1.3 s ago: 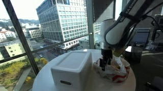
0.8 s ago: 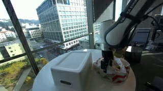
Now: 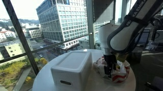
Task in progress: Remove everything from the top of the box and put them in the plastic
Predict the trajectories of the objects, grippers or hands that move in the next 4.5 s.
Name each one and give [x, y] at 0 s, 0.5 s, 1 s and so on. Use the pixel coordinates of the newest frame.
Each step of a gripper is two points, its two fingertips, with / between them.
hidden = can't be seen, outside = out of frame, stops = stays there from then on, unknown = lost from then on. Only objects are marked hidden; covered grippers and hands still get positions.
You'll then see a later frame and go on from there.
white plastic bag with red logo: [112, 70] [112, 70] [112, 70] [112, 70] [112, 68] [111, 65] [110, 62] [110, 63] [111, 67] [110, 67]
gripper: [115, 70]/[110, 77] [113, 69]/[109, 77] [111, 70]/[107, 78] [109, 72]/[108, 76] [109, 72]/[109, 72] [103, 62]/[103, 62] [102, 52]/[101, 52] [102, 51]/[102, 52] [105, 58]/[103, 59] [111, 49]/[107, 54]

